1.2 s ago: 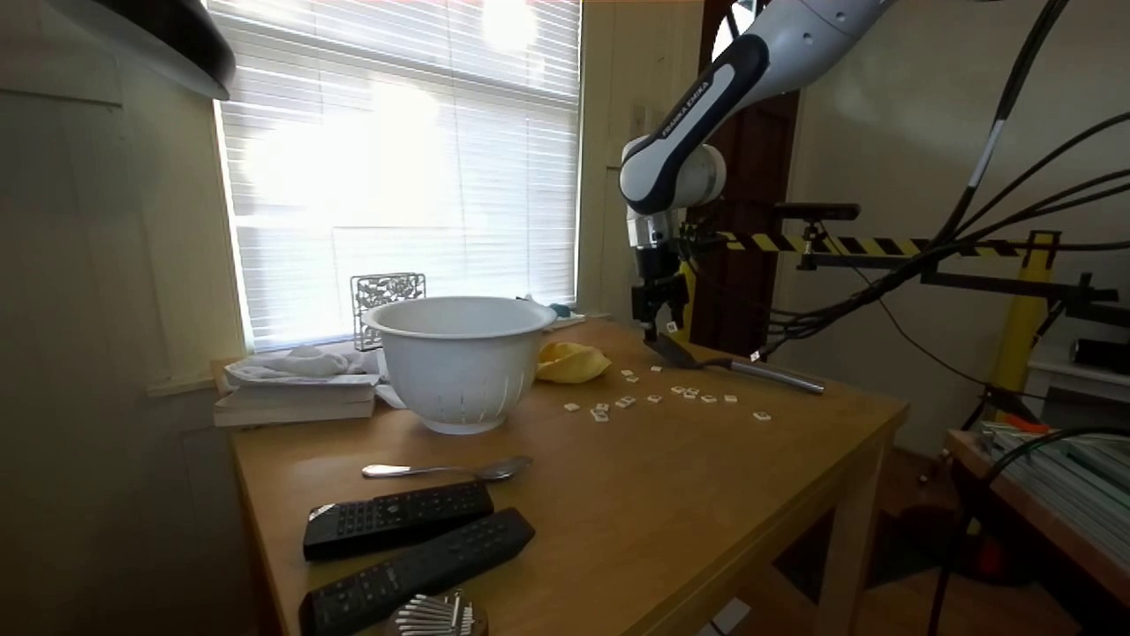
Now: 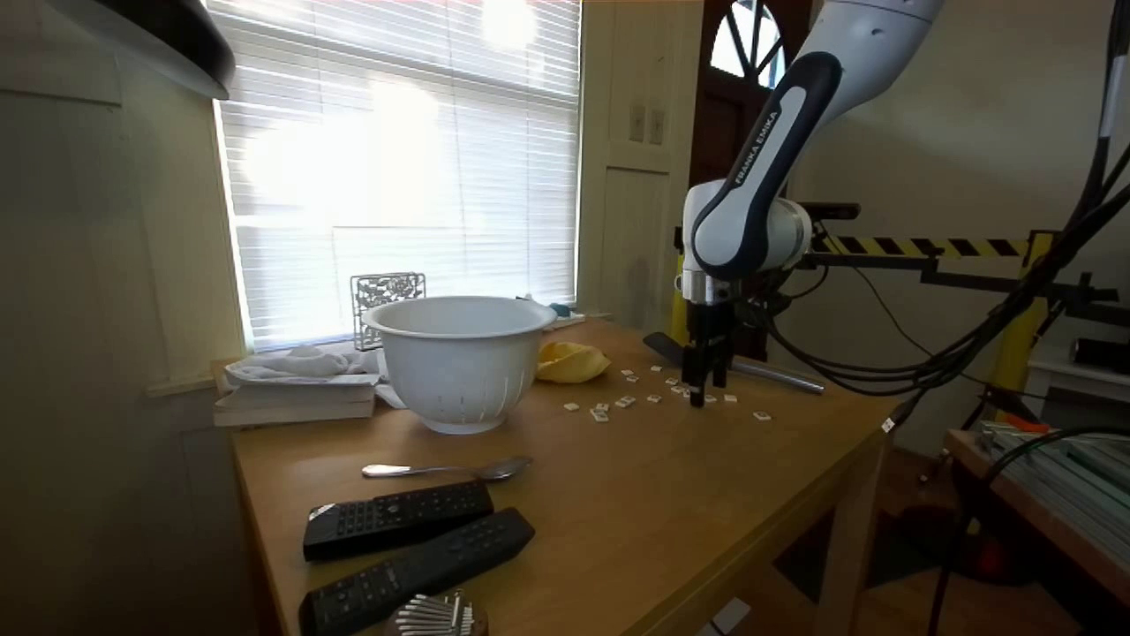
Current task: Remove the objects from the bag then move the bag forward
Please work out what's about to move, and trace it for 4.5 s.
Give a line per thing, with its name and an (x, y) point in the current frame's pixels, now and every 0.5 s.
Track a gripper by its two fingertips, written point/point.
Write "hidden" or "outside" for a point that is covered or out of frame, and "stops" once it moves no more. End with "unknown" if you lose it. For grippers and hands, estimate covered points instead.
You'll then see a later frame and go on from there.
small white letter tile: (692, 394) (694, 396) (695, 398) (696, 399) (696, 399) (696, 399) (695, 397) (694, 394) (711, 361) (723, 315)
gripper: (719, 387)/(699, 404) (718, 384)/(699, 402) (722, 359)/(705, 375) (734, 347)/(716, 366) (735, 361)/(718, 382) (723, 371)/(705, 394) (716, 374)/(698, 396) (714, 384)/(697, 406) (728, 359)/(711, 379) (748, 315)/(730, 330)

